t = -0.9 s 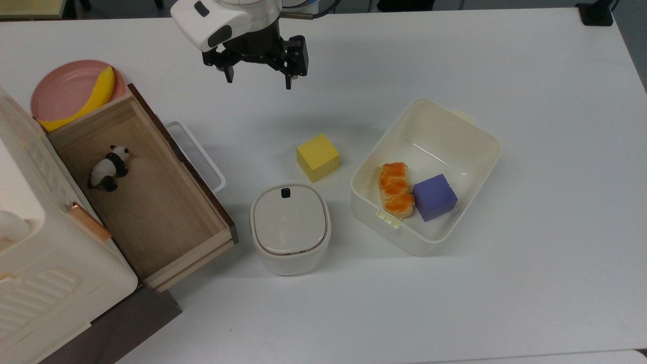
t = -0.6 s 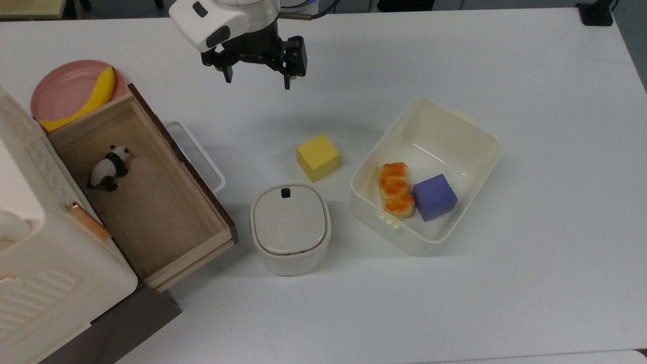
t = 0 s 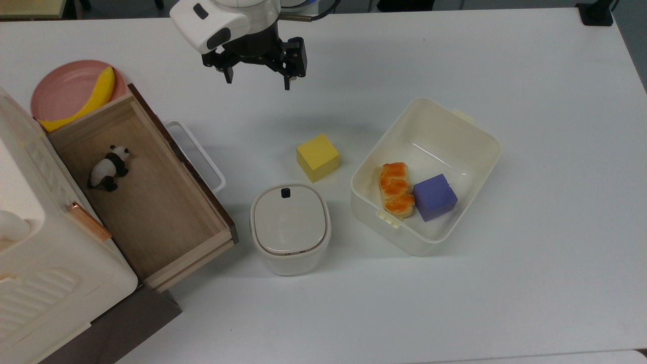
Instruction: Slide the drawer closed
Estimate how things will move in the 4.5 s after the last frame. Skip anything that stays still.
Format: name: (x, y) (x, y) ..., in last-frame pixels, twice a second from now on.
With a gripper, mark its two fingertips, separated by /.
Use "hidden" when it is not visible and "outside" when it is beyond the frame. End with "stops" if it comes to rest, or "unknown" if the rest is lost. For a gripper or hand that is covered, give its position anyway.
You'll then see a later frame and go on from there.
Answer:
wooden drawer with white handle: (139, 189) (139, 189) (139, 189) (139, 189) (137, 190) (115, 203) (71, 228) (63, 234) stops
gripper: (233, 79)/(287, 85) (246, 84)/(276, 88) (267, 88)/(271, 89) (268, 125)/(271, 128) (220, 144)/(222, 147) (183, 166)/(185, 170) (128, 182)/(129, 185) (124, 184)/(125, 188) (176, 160)/(183, 165) (235, 106)/(261, 110)

